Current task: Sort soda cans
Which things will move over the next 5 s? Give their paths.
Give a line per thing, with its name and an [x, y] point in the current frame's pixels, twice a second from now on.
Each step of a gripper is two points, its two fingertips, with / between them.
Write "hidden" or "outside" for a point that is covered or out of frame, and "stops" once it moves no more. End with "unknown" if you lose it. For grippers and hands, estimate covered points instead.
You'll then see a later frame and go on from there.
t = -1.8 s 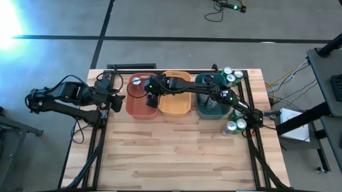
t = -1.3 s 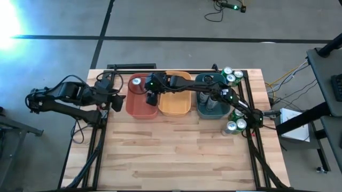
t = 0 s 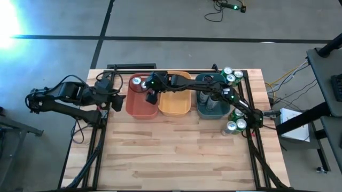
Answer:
right gripper: [148, 95]/[149, 83] [166, 106]/[166, 96] [175, 113]/[174, 104] [180, 113]/[175, 108] [182, 112]/[178, 109] [181, 114]/[178, 111] [181, 115]/[179, 112] [181, 115]/[179, 113] [182, 116]/[179, 113] [182, 116]/[179, 113] [183, 115]/[178, 110]

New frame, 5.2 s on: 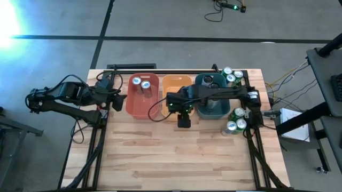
slim silver and blue can: [229, 129] [229, 129] [229, 129] [229, 129] [229, 129] [229, 129] [229, 129] [229, 129] [226, 129] [214, 127] [192, 113]
left gripper: [127, 96]/[122, 89] [128, 94]/[123, 88] [132, 94]/[127, 87] [138, 93]/[132, 87] [143, 91]/[137, 86] [146, 91]/[140, 85] [146, 91]/[140, 85] [146, 91]/[140, 85] [148, 92]/[142, 86] [154, 98]/[149, 90] [171, 111]/[168, 101]
right gripper: [183, 114]/[178, 108] [183, 109]/[181, 99] [195, 102]/[194, 92] [211, 108]/[209, 96] [224, 115]/[224, 96] [231, 122]/[232, 99] [230, 128]/[231, 108] [228, 131]/[229, 119] [226, 131]/[225, 122] [217, 129]/[213, 121] [195, 116]/[190, 108]

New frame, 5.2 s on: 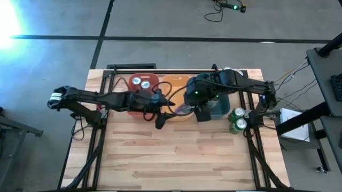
slim silver and blue can: [184, 108] [180, 113] [179, 114] [177, 112] [173, 109] [147, 88] [138, 90] [136, 92] [136, 91] [134, 87] [133, 85]
left gripper: [178, 115]/[176, 105] [183, 117]/[181, 107] [182, 117]/[180, 107] [182, 116]/[180, 108] [177, 113]/[175, 106] [153, 89]/[147, 84] [144, 93]/[138, 87] [140, 95]/[134, 89] [141, 93]/[134, 88] [139, 91]/[130, 85] [138, 90]/[127, 83]
right gripper: [189, 111]/[183, 103] [185, 115]/[179, 107] [183, 116]/[177, 108] [181, 114]/[175, 107] [172, 113]/[167, 102] [166, 97]/[168, 81] [145, 95]/[147, 81] [135, 95]/[136, 84] stops

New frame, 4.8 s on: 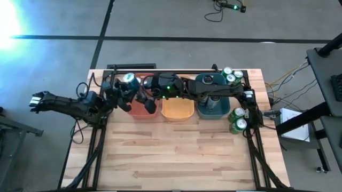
slim silver and blue can: [131, 85] [136, 88] [148, 98] [149, 101] [150, 105] [150, 106] [149, 106] [150, 106] [145, 99] [137, 93] hidden
left gripper: [137, 90]/[127, 83] [139, 92]/[129, 84] [142, 101]/[139, 91] [147, 106]/[144, 96] [153, 109]/[150, 99] [152, 109]/[150, 100] [153, 109]/[151, 100] [153, 109]/[151, 100] [147, 102]/[145, 95] [142, 96]/[134, 93] [143, 96]/[135, 94]
right gripper: [133, 95]/[136, 83] [136, 95]/[141, 86] [148, 104]/[152, 94] [150, 107]/[153, 97] [152, 110]/[154, 101] [153, 111]/[154, 101] [151, 111]/[152, 101] [151, 113]/[152, 99] [165, 112]/[161, 98] [171, 110]/[170, 96] [174, 112]/[172, 98]

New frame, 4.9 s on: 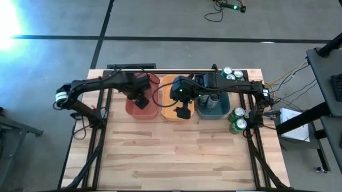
left gripper: [143, 95]/[135, 94] [143, 96]/[134, 95] [143, 97]/[134, 96] [144, 97]/[134, 96] [145, 95]/[132, 94] [144, 90]/[131, 90] [140, 82]/[128, 80] [138, 75]/[127, 71] stops
right gripper: [173, 110]/[172, 97] [177, 116]/[175, 102] [178, 116]/[176, 102] [179, 115]/[177, 101] [184, 109]/[182, 96] [195, 98]/[192, 85] [211, 94]/[208, 82] [225, 91]/[223, 79] [227, 90]/[224, 79] [229, 89]/[224, 79] [232, 88]/[224, 79]

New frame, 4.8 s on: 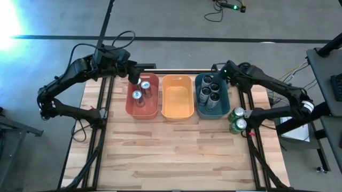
slim silver and blue can: [229, 82] [229, 82] [230, 82] [231, 82] [235, 85] [238, 82] [222, 77] [200, 79] [189, 86] [184, 89] [174, 79]
left gripper: [139, 76]/[128, 72] [138, 76]/[127, 72] [137, 76]/[127, 72] [138, 76]/[127, 72] [140, 77]/[132, 69] [146, 83]/[143, 73] [164, 87]/[163, 75] [183, 89]/[182, 77] [190, 93]/[188, 82] [191, 94]/[188, 84] [181, 83]/[177, 75]
right gripper: [231, 88]/[224, 79] [233, 87]/[225, 79] [234, 86]/[226, 80] [235, 85]/[227, 80] [239, 88]/[231, 82] [242, 85]/[235, 78] [226, 80]/[220, 73] [205, 82]/[199, 74] [195, 89]/[188, 81] [190, 92]/[183, 84] [187, 81]/[188, 70]

